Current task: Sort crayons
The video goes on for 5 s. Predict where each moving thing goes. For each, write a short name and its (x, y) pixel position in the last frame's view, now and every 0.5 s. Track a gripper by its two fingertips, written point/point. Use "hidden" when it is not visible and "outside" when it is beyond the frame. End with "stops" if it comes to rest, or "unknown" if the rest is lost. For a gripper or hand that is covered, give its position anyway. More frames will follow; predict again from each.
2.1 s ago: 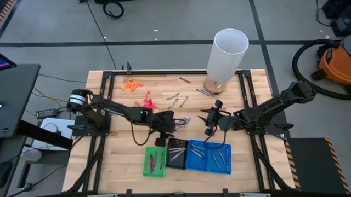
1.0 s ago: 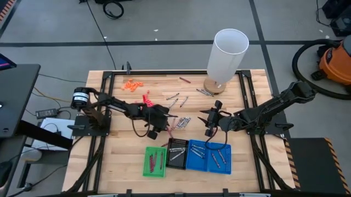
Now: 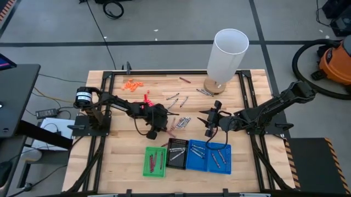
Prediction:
pink crayon: (171, 134) (169, 132) (169, 128) (172, 131) (171, 138) (166, 160) (159, 163) (154, 160) stops
robot's left gripper: (165, 131)/(164, 133) (163, 131)/(163, 131) (166, 124)/(166, 124) (171, 129)/(171, 129) (172, 130)/(172, 131) (163, 155)/(162, 156) (157, 157)/(155, 159) (163, 144)/(161, 147) (171, 121)/(171, 125) (174, 116)/(176, 120) (171, 116)/(173, 120)
robot's right gripper: (197, 117)/(199, 112) (197, 117)/(199, 112) (196, 117)/(198, 111) (196, 116)/(198, 111) (195, 120)/(196, 114) (194, 121)/(196, 116) (194, 121)/(196, 116) (194, 122)/(196, 116) (194, 122)/(196, 116) (195, 123)/(196, 117) (196, 125)/(197, 119)

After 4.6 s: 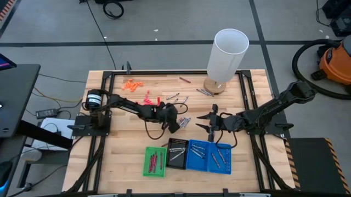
pink crayon: hidden hidden hidden hidden hidden (188, 110) (194, 100) (194, 97) (196, 105) stops
robot's left gripper: (173, 115)/(176, 119) (169, 117)/(171, 121) (168, 121)/(168, 122) (170, 122)/(170, 122) (185, 121)/(185, 122) (189, 111)/(188, 112) (196, 99)/(196, 100) (197, 96)/(197, 97) (199, 104)/(199, 105) stops
robot's right gripper: (196, 124)/(197, 118) (196, 125)/(197, 119) (196, 125)/(197, 119) (196, 125)/(197, 119) (197, 125)/(198, 119) (200, 117)/(202, 112) (199, 110)/(201, 105) (197, 109)/(199, 103) (194, 109)/(196, 102) (194, 113)/(195, 105) (191, 113)/(192, 105)

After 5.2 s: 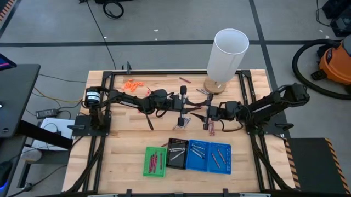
pink crayon: (197, 107) (197, 107) (197, 109) (198, 111) (198, 113) (203, 123) hidden hidden hidden (217, 160) (217, 160)
robot's left gripper: (200, 106)/(200, 107) (200, 107)/(200, 108) (200, 108)/(200, 109) (200, 107)/(200, 108) (197, 107)/(196, 113) (186, 119)/(185, 125) (183, 123)/(182, 129) stops
robot's right gripper: (190, 113)/(191, 105) (190, 112)/(191, 105) (190, 110)/(191, 104) (191, 108)/(191, 107) (192, 111)/(193, 110) (200, 126)/(200, 125) (208, 143)/(208, 142) (219, 151)/(219, 150) (220, 161)/(221, 160) (221, 160)/(224, 158) (215, 133)/(218, 131)

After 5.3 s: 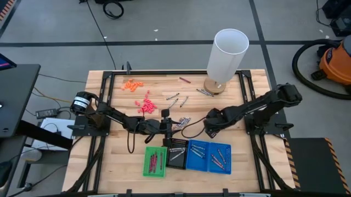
robot's left gripper: (181, 124)/(182, 129) (181, 124)/(181, 129) (176, 115)/(177, 120) (176, 115)/(177, 120) (176, 115)/(177, 120) (176, 115)/(177, 120) (176, 115)/(177, 120) (176, 114)/(177, 119) (176, 114)/(177, 119) (175, 113)/(177, 118) (176, 110)/(177, 115)
robot's right gripper: (215, 127)/(218, 124) (214, 126)/(218, 123) (213, 126)/(216, 123) (211, 129)/(214, 125) (214, 129)/(215, 127) (217, 127)/(218, 127) (217, 137)/(217, 136) (221, 153)/(222, 153) (222, 157)/(224, 155) (212, 136)/(214, 134) (204, 113)/(205, 111)

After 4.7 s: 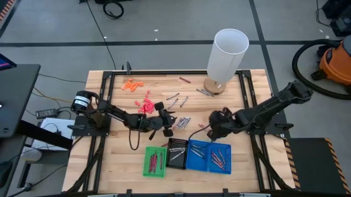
robot's left gripper: (175, 112)/(177, 117) (176, 112)/(177, 117) (173, 109)/(174, 114) (166, 104)/(167, 109) (159, 100)/(161, 105) stops
robot's right gripper: (209, 124)/(211, 121) (202, 106)/(203, 104) (199, 98)/(200, 96) (197, 94)/(199, 92) (197, 90)/(199, 88) (196, 91)/(198, 89) (196, 98)/(197, 96) (199, 102)/(200, 99) (203, 107)/(203, 103) (205, 108)/(206, 105) (205, 108)/(205, 108)

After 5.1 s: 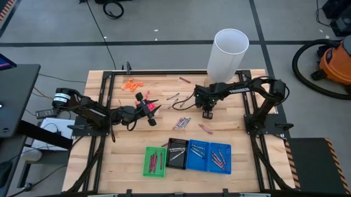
robot's left gripper: (159, 100)/(161, 105) (159, 100)/(161, 105) (159, 100)/(161, 105) (159, 101)/(162, 105) (162, 110)/(164, 115) (161, 117)/(163, 122) (164, 112)/(167, 117) (169, 105)/(171, 109) (172, 98)/(175, 102) (169, 96)/(171, 100) (169, 98)/(171, 101)
robot's right gripper: (204, 109)/(204, 109) (196, 118)/(196, 117) (194, 132)/(194, 131) (194, 145)/(194, 144) (195, 152)/(196, 151) (197, 153)/(198, 149) (195, 135)/(195, 130) (197, 121)/(198, 117) (198, 116)/(199, 113) stops

